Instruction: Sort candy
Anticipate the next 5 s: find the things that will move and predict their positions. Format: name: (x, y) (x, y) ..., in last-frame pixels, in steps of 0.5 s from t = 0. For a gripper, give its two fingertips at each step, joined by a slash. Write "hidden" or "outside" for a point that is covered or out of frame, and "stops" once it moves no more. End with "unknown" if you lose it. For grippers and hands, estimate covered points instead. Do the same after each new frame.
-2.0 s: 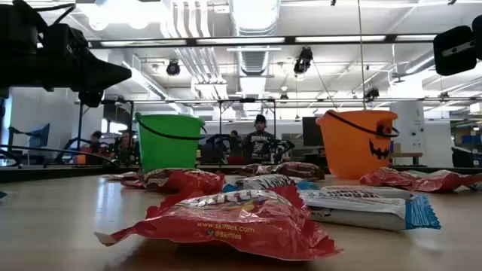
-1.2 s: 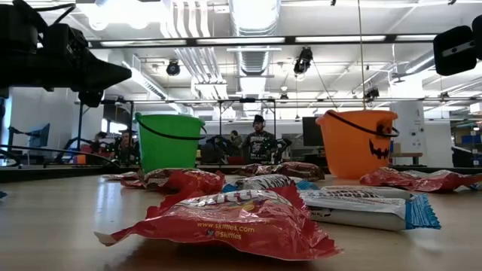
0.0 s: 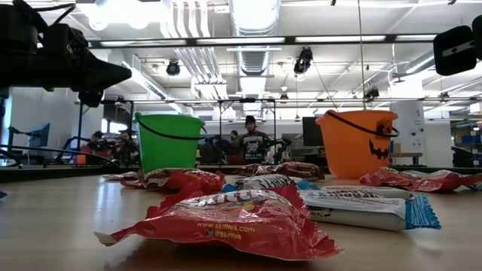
robot's left gripper: (132, 75)/(132, 75) (132, 75)/(132, 75) (132, 75)/(132, 75) (132, 75)/(132, 75) (132, 75)/(132, 75) (132, 72)/(132, 72) (134, 78)/(134, 77) (133, 79)/(133, 78) (133, 79)/(133, 78) (132, 82)/(132, 81) (138, 65)/(138, 64)
robot's right gripper: outside outside outside outside outside outside/(469, 34) outside/(468, 27) (475, 23)/(459, 32) (442, 32)/(432, 39) (432, 36)/(423, 43) (420, 28)/(413, 36)

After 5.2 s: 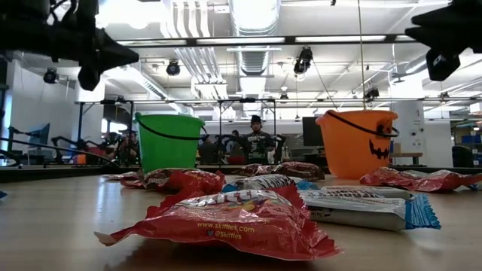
robot's left gripper: (141, 59)/(141, 57) (155, 37)/(156, 31) (165, 23)/(165, 15) (160, 0)/outside (158, 25)/(157, 17) (156, 42)/(154, 34) (156, 75)/(153, 70) (160, 106)/(157, 101) (166, 107)/(164, 102) (153, 49)/(150, 40) (112, 58)/(101, 40)
robot's right gripper: (408, 32)/(403, 38) (402, 5)/(399, 12) outside outside outside outside outside outside outside outside outside/(306, 3)

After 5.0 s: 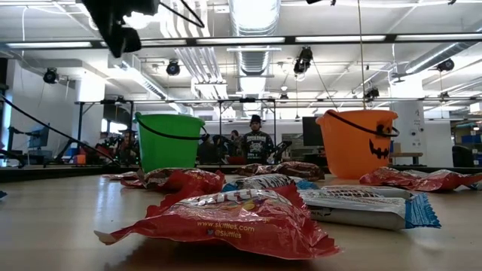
white and blue candy bar: (1, 194) (1, 194) (1, 194) (1, 194) (1, 194) (1, 194) (1, 194) (1, 194) (2, 190) (4, 183) (15, 171)
robot's left gripper: (112, 58)/(101, 40) (60, 87)/(34, 67) (22, 122)/outside (30, 133)/outside (8, 157)/outside outside outside outside outside outside outside

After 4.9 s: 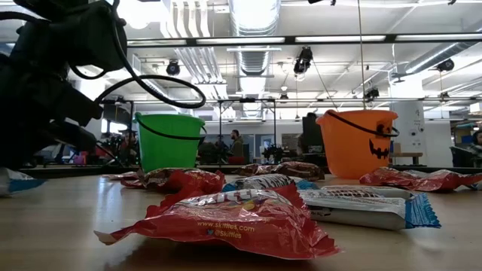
white and blue candy bar: (9, 182) (39, 125) (121, 78) (153, 71) (162, 82) (171, 93) (176, 99) hidden hidden hidden hidden
robot's left gripper: outside (31, 136)/(30, 136) (124, 85)/(124, 85) (156, 78)/(156, 78) (163, 94)/(163, 94) (167, 108)/(167, 108) (178, 92)/(178, 90) (175, 90)/(174, 85) (176, 71)/(173, 64) (174, 61)/(170, 53) (173, 61)/(169, 53)
robot's right gripper: outside/(307, 2) outside/(307, 3) outside/(307, 1) outside/(307, 1) outside/(307, 1) outside/(307, 1) outside/(308, 2) outside/(308, 2) (290, 4)/(301, 15) (275, 31)/(287, 37) (271, 24)/(282, 32)

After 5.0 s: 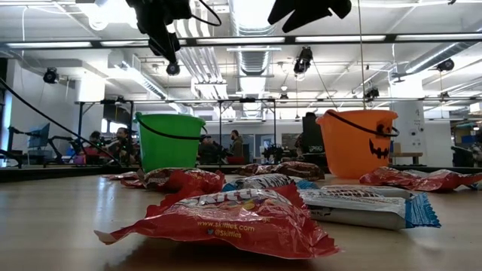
robot's left gripper: (173, 61)/(169, 53) (173, 61)/(169, 53) (173, 61)/(169, 53) (168, 61)/(164, 52) (164, 52)/(163, 51) (160, 50)/(160, 50) (161, 50)/(160, 46) (145, 44)/(142, 39) stops
robot's right gripper: (271, 24)/(282, 32) (267, 26)/(278, 37) (265, 23)/(268, 27) (255, 32)/(255, 32) (249, 31)/(250, 31) (247, 29)/(247, 30) (245, 36)/(246, 39) (211, 46)/(217, 60) (200, 116)/(207, 122) (193, 139)/(201, 143) (197, 144)/(205, 148)

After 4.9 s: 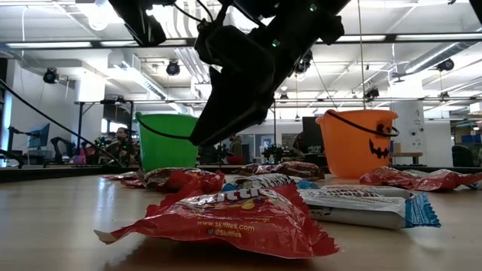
red candy packet: (193, 182) (193, 182) (193, 182) (196, 183) (198, 184) (198, 177) (204, 154) (222, 111) (256, 90) (288, 92) (315, 85)
robot's right gripper: (195, 141)/(202, 145) (203, 155)/(210, 157) (202, 168)/(209, 169) (191, 177)/(199, 178) (198, 192)/(205, 194) (201, 183)/(201, 183) (203, 150)/(203, 150) (225, 104)/(225, 104) (262, 90)/(262, 90) (289, 93)/(289, 93) (313, 83)/(313, 83)

